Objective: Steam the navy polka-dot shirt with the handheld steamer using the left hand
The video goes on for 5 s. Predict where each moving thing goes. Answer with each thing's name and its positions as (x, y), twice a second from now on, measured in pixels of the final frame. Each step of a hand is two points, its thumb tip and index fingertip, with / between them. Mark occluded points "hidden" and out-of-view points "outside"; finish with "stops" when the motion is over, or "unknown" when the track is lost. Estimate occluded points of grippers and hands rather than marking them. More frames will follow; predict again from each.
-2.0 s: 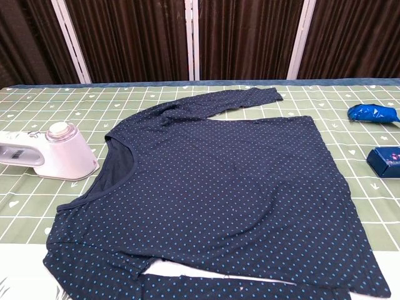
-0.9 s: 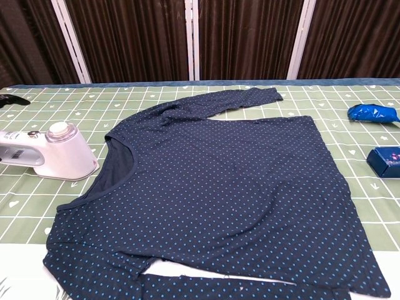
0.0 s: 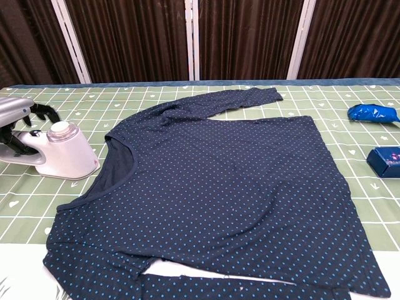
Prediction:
white handheld steamer: (51, 151) (54, 145) (73, 120) (139, 128) (186, 164) (197, 184) (181, 180) (152, 161) (163, 171) (183, 184) (185, 186)
left robot hand: (38, 152)/(59, 122) (38, 145)/(45, 124) (58, 122)/(65, 100) (127, 126)/(134, 104) (173, 160)/(182, 137) (181, 176)/(192, 154) (168, 174)/(179, 152) (139, 157)/(148, 136) (149, 168)/(159, 147) (168, 180)/(178, 158) (170, 181)/(180, 159)

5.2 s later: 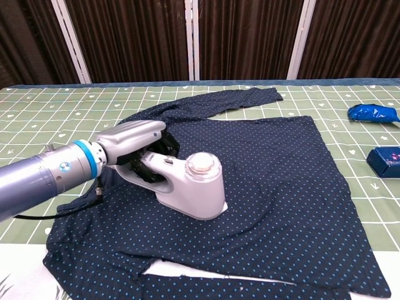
white handheld steamer: (179, 183) (153, 175) (155, 191) (162, 207) (144, 197) (130, 195) (139, 217) (146, 226) (117, 200) (90, 157) (56, 145)
left robot hand: (166, 179)/(176, 157) (139, 172)/(150, 150) (138, 186)/(151, 164) (143, 200)/(157, 177) (125, 191)/(139, 170) (111, 191)/(126, 168) (118, 211)/(136, 188) (123, 218)/(141, 194) (97, 195)/(113, 172) (74, 158)/(84, 134) (41, 147)/(48, 126)

